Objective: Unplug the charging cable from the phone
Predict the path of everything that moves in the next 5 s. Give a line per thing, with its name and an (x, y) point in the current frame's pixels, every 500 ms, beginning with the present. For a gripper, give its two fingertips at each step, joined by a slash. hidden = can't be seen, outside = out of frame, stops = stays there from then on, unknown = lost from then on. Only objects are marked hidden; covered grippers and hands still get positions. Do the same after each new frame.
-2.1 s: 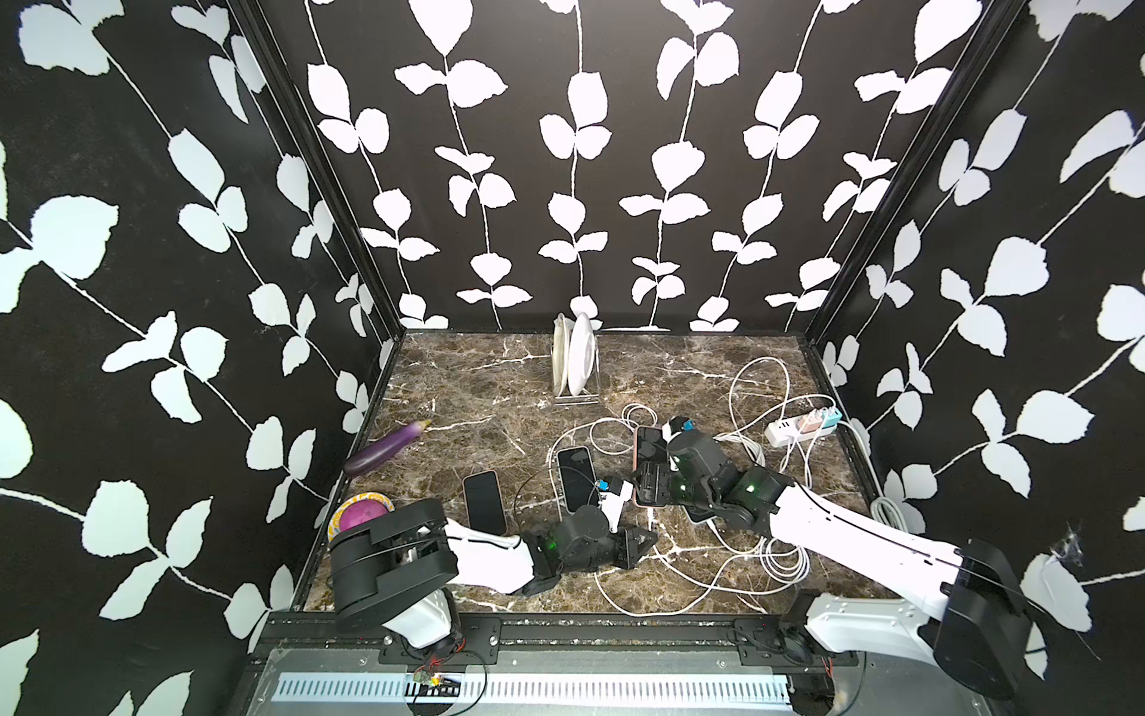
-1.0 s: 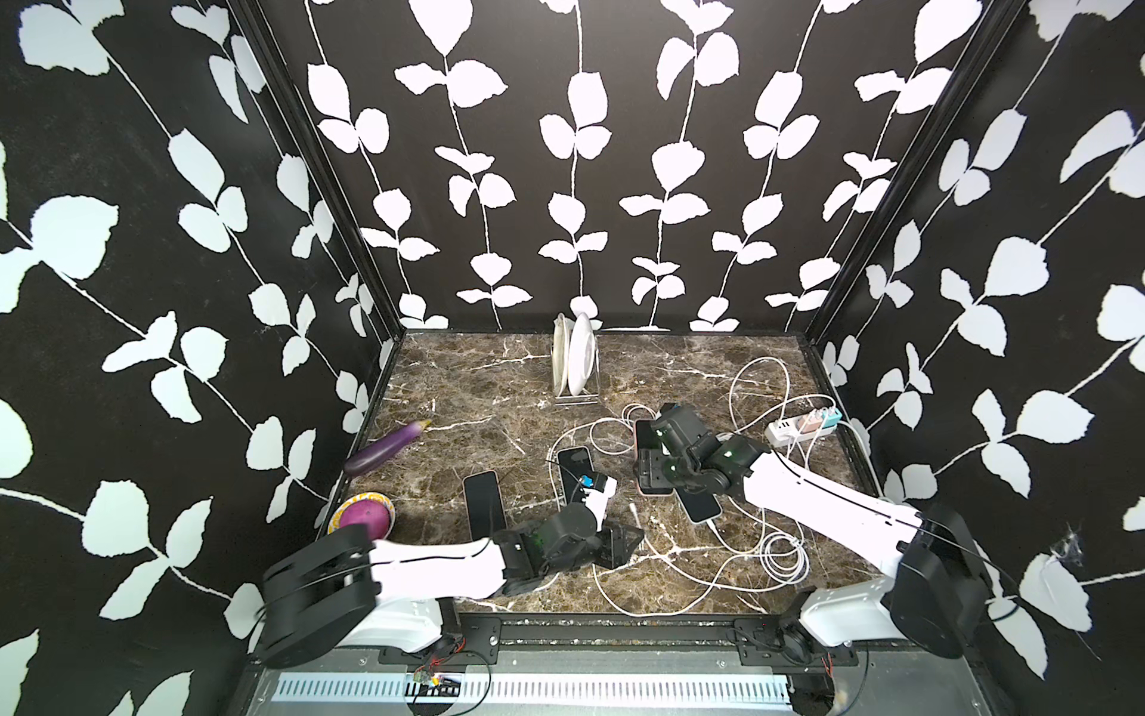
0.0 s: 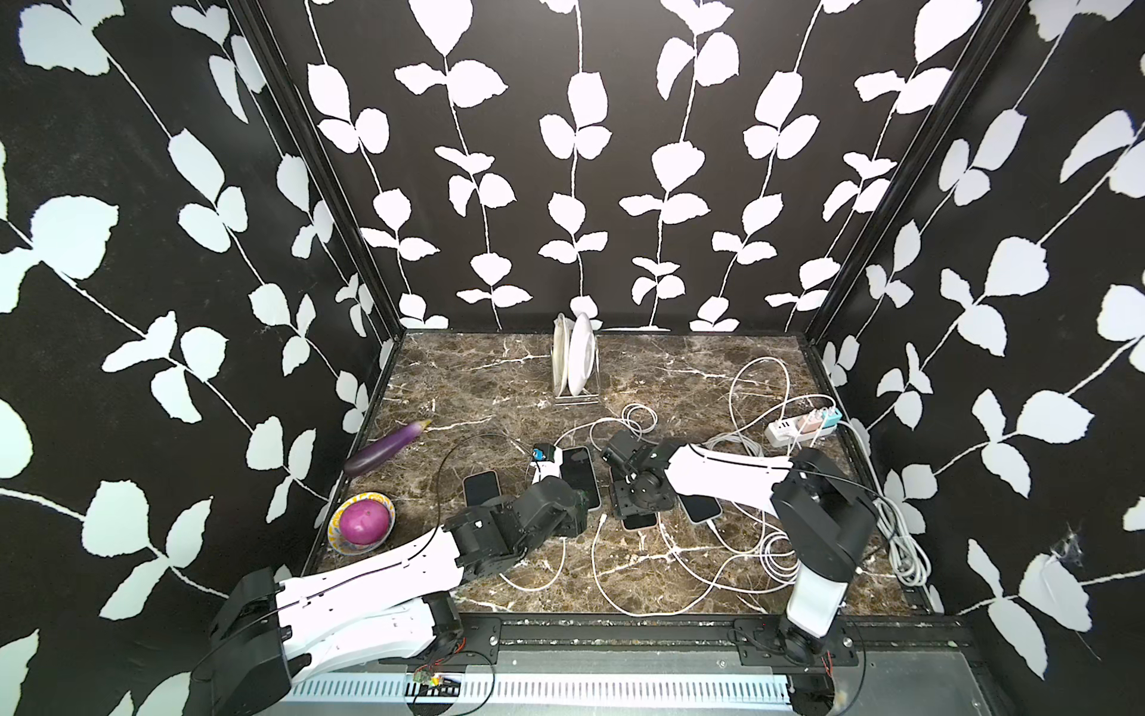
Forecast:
pale-edged black phone: (692, 490) (692, 490) (692, 490) (692, 490) (692, 490) (691, 490) (688, 489) (687, 487) (685, 480) (685, 468) (687, 464)
white charging cable: (751, 512) (751, 512) (751, 512) (751, 512) (751, 512) (750, 511) (746, 507) (744, 507) (740, 502) (737, 497) (735, 492)
left gripper: (583, 501)/(587, 526) (581, 505)/(585, 530) (583, 505)/(587, 530) (592, 505)/(596, 530) (602, 508)/(604, 533) (605, 508)/(607, 533) (608, 510)/(610, 535) (613, 510)/(615, 535) (635, 516)/(637, 539) (663, 519)/(663, 539) (682, 517)/(682, 539)
right gripper: (614, 499)/(653, 496) (608, 496)/(648, 492) (603, 485)/(649, 482) (658, 480)/(709, 474) (665, 495)/(715, 488) (668, 496)/(713, 490) (669, 494)/(708, 490) (669, 494)/(707, 489) (668, 487)/(705, 484) (669, 479)/(705, 476) (671, 474)/(707, 473)

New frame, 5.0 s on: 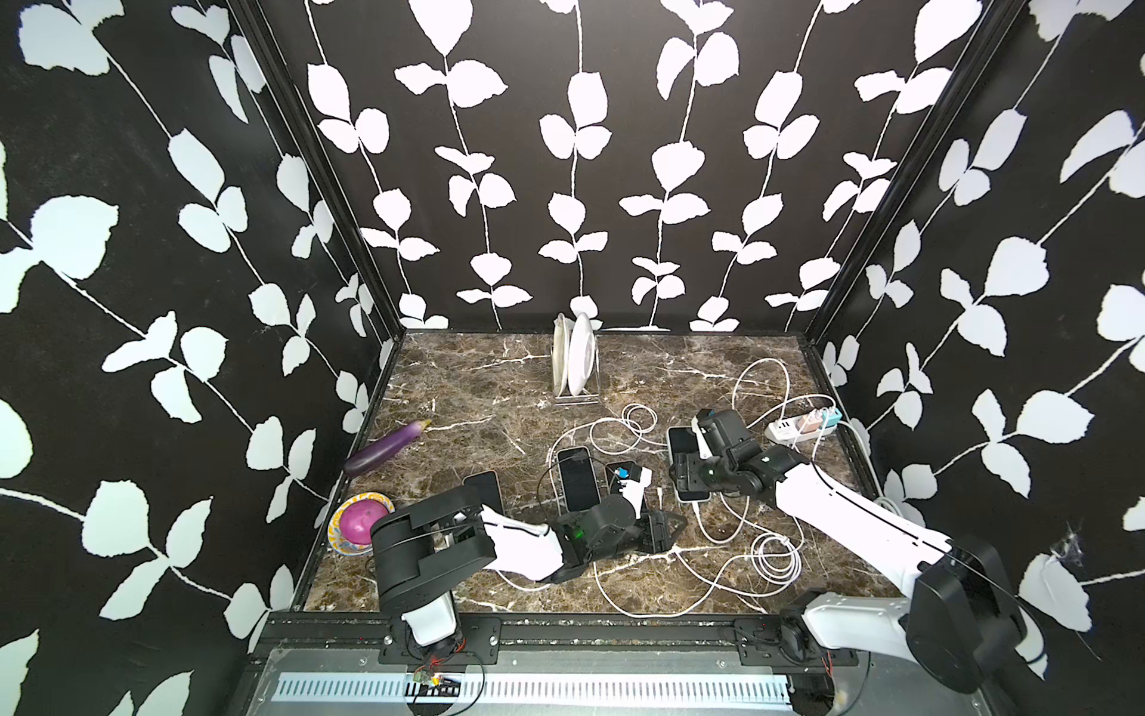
left gripper: (682, 517)/(682, 539) (689, 525)/(691, 545) (691, 527)/(693, 548) (693, 528)/(695, 550) (698, 529)/(701, 548) (700, 525)/(706, 542) (701, 519)/(710, 532) (701, 517)/(712, 527) stops

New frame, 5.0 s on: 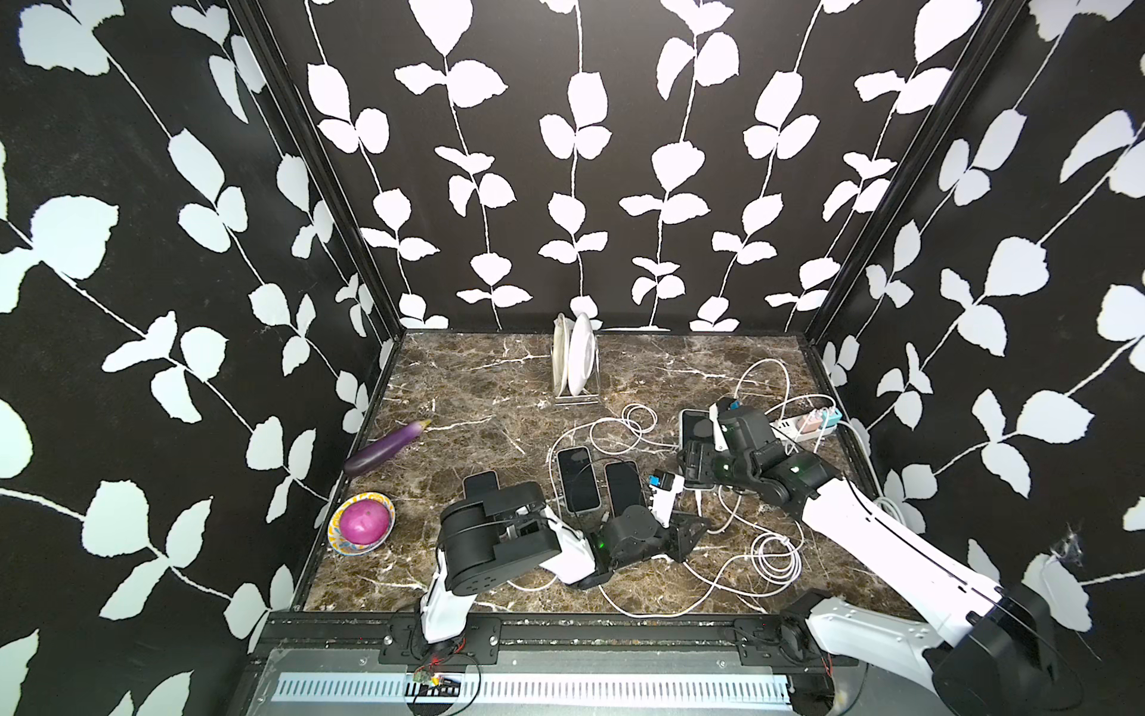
pale-edged black phone: (698, 447) (699, 447) (693, 446) (683, 408) (685, 442) (691, 478) (689, 487) stops
left gripper: (701, 516)/(709, 521) (701, 515)/(708, 519) (698, 514)/(704, 518) (698, 524)/(705, 530) (692, 523)/(703, 533) (642, 496)/(648, 519) (617, 483)/(621, 508) (617, 483)/(623, 508) (626, 483)/(632, 508) (591, 450)/(602, 468) (496, 390)/(521, 396)
right gripper: (680, 460)/(716, 460) (681, 460)/(717, 460) (675, 458)/(711, 458) (666, 419)/(701, 419) (669, 449)/(705, 447) (673, 483)/(709, 480) (669, 490)/(707, 487) (669, 494)/(709, 490) (664, 490)/(712, 487) (698, 470)/(746, 466) (768, 460)/(815, 460)

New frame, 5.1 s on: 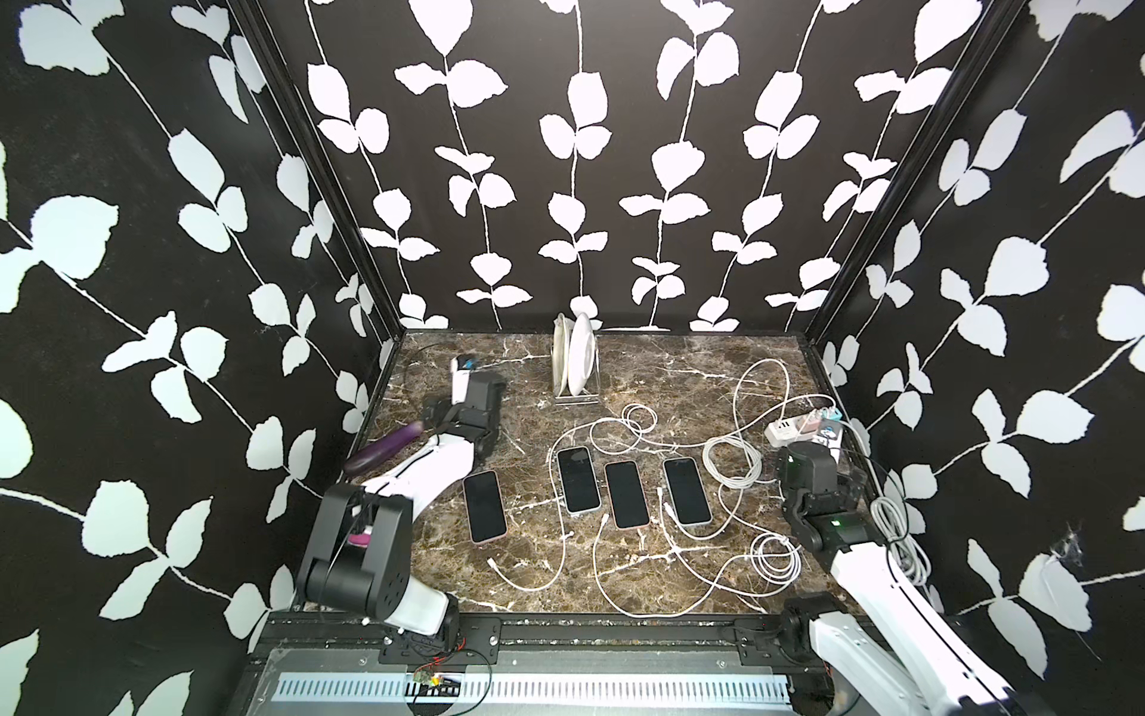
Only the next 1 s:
left gripper: (478, 378)/(504, 381) (447, 415)/(481, 418) (431, 435)/(481, 435)
right gripper: (782, 458)/(828, 458) (764, 456)/(815, 458) (751, 439)/(805, 444)

